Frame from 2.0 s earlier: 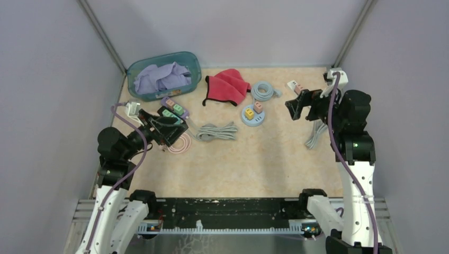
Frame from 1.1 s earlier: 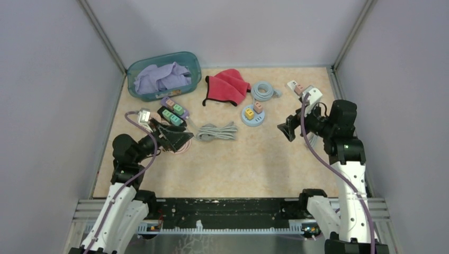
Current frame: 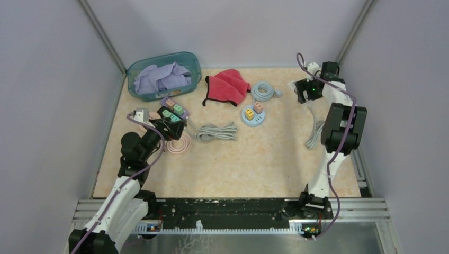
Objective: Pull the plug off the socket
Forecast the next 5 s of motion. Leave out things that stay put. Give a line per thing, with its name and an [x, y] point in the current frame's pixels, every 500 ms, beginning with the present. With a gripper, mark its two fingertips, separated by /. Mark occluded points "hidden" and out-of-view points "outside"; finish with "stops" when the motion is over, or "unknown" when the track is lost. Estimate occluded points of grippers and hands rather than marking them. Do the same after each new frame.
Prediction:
white power strip: [299, 91] [299, 91] [299, 91] [292, 106] [267, 137] [251, 169] stops
pink cube plug: hidden hidden hidden [292, 102] [270, 135] [254, 166] [250, 168] stops
bundled grey cord: [316, 134] [316, 134] [316, 134] [318, 149] [317, 165] [309, 172] stops
robot's left gripper: [171, 117]/[185, 119] [172, 118]/[186, 120] [171, 118]/[186, 120] [179, 119]/[193, 125] [203, 129]/[211, 145] [217, 151]/[221, 172] [224, 153]/[228, 174] [241, 157]/[245, 175] [249, 150]/[257, 167] [247, 156]/[255, 166] [246, 162]/[254, 172]
robot's right gripper: [298, 101]/[313, 95] [299, 103]/[311, 98] [300, 103]/[308, 99] [295, 114]/[302, 110] [277, 145]/[279, 135] [264, 170]/[261, 160] [261, 175]/[255, 157] [265, 163]/[262, 143] [268, 166]/[266, 147] stops

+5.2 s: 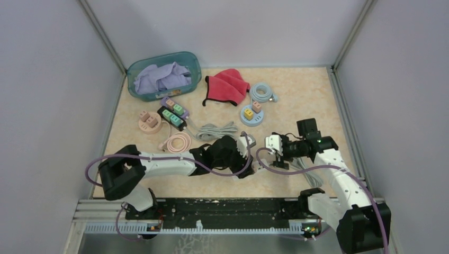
robot's left gripper: [247, 163]/[254, 172] [250, 166]/[255, 173] [250, 166]/[252, 170] [249, 163]/[251, 169] [249, 165]/[250, 171] [248, 165]/[249, 171] [248, 164]/[249, 170] [252, 163]/[253, 169] [247, 161]/[249, 167] [250, 160]/[252, 166] [245, 157]/[246, 162]
robot's right gripper: [270, 164]/[269, 146] [269, 165]/[268, 148] [268, 169]/[266, 151] [264, 171]/[261, 149] [259, 173]/[256, 154] [258, 172]/[255, 159] [258, 172]/[255, 160] [260, 171]/[258, 160] [258, 170]/[256, 159] stops

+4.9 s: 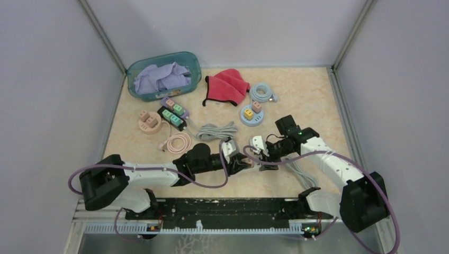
white power strip: [251, 166] [252, 168] [250, 164] [252, 164] [250, 165] [250, 165] [251, 165] [251, 165] [251, 164] [252, 160] [261, 142]
pink cube plug: [246, 161] [249, 164] [245, 158] [251, 159] [244, 159] [244, 160] [246, 160] [246, 160] [246, 158] [244, 154] [235, 152]
robot's left gripper: [249, 158]/[250, 163] [251, 162]/[252, 168] [247, 154]/[249, 159] [255, 161]/[257, 166] [245, 155]/[247, 160] [250, 157]/[252, 163] [249, 158]/[251, 164] [247, 153]/[249, 159] [249, 156]/[251, 162] [249, 153]/[250, 159] [236, 148]/[239, 153]
robot's right gripper: [259, 169]/[257, 158] [258, 170]/[256, 160] [257, 166]/[255, 155] [260, 170]/[258, 159] [255, 168]/[253, 157] [257, 168]/[255, 157] [257, 167]/[255, 157] [257, 167]/[255, 156] [258, 167]/[256, 157] [258, 165]/[257, 155] [266, 155]/[267, 145]

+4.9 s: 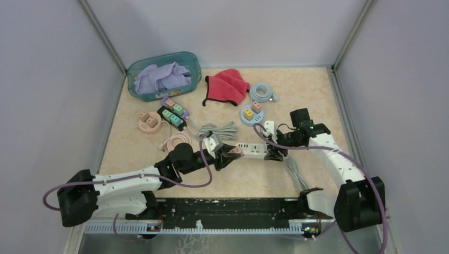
white power strip: [255, 150] [287, 106] [305, 82] [311, 77] stops
pink cube plug: [236, 152] [228, 153] [226, 153] [225, 154] [228, 156] [232, 155] [238, 148] [243, 143] [245, 143] [246, 142] [249, 140]
bundled grey cord: [297, 174] [302, 155] [306, 127] [305, 118] [304, 118] [304, 116] [304, 114] stops
robot's left gripper: [238, 149]/[240, 154] [229, 150]/[232, 154] [226, 151]/[229, 155] [225, 150]/[228, 155] [228, 153]/[231, 157] [231, 151]/[234, 154] [237, 142]/[240, 141] [238, 138]/[242, 136] [242, 140]/[245, 138] [242, 140]/[247, 137] [227, 137]/[241, 135]
robot's right gripper: [264, 157]/[265, 147] [292, 120]/[300, 114] [311, 83]/[321, 80] [310, 93]/[319, 92] [305, 97]/[322, 95] [292, 100]/[308, 89] [264, 142]/[269, 124] [251, 148]/[256, 131] [243, 151]/[248, 136] [242, 149]/[245, 142] [250, 147]/[252, 139]

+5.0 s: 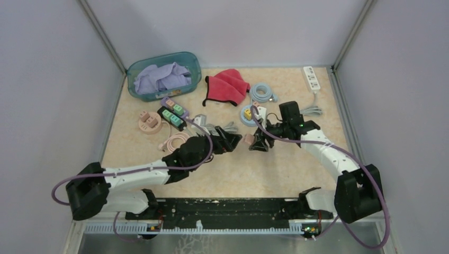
pink cube plug: [249, 140] [281, 114] hidden hidden hidden [300, 94] stops
robot's left gripper: [227, 137]/[241, 135] [209, 125]/[227, 137] [200, 128]/[218, 141] [195, 129]/[213, 141] [196, 130]/[214, 142] [196, 130]/[214, 141] [198, 129]/[216, 141] [204, 124]/[222, 136] [230, 99]/[243, 107] [238, 96]/[251, 105] [243, 108]/[254, 118]
robot's right gripper: [249, 147]/[251, 139] [279, 121]/[285, 117] [292, 97]/[300, 96] [294, 97]/[302, 96] [296, 98]/[305, 97] [294, 95]/[305, 94] [277, 104]/[287, 96] [272, 119]/[282, 106] [273, 117]/[285, 104] [278, 116]/[291, 105] [281, 116]/[293, 107]

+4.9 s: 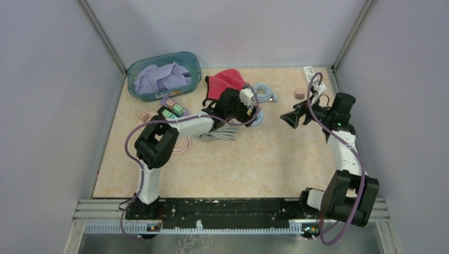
round blue socket: [253, 116] [253, 116] [253, 123] [254, 137] [260, 164] stops
yellow cube plug: [249, 114] hidden hidden hidden [254, 160] [256, 162] stops
pink cube plug: [257, 107] [257, 107] [257, 114] [259, 129] [266, 156] [269, 159] stops
coiled blue cord: [261, 93] [261, 93] [261, 97] [263, 107] [270, 130] [273, 131] stops
robot's left gripper: [244, 106]/[256, 117] [242, 109]/[252, 117] [247, 111]/[252, 117] [249, 133]/[253, 139] [255, 158]/[257, 166] [258, 159]/[259, 168] [258, 159]/[260, 168] [258, 159]/[260, 168] [256, 148]/[261, 168] [258, 155]/[261, 170] [260, 158]/[262, 166]
robot's right gripper: [281, 115]/[293, 106] [281, 116]/[293, 106] [281, 116]/[293, 107] [279, 120]/[289, 108] [271, 154]/[272, 133] [272, 165]/[267, 147] [271, 164]/[266, 152] stops

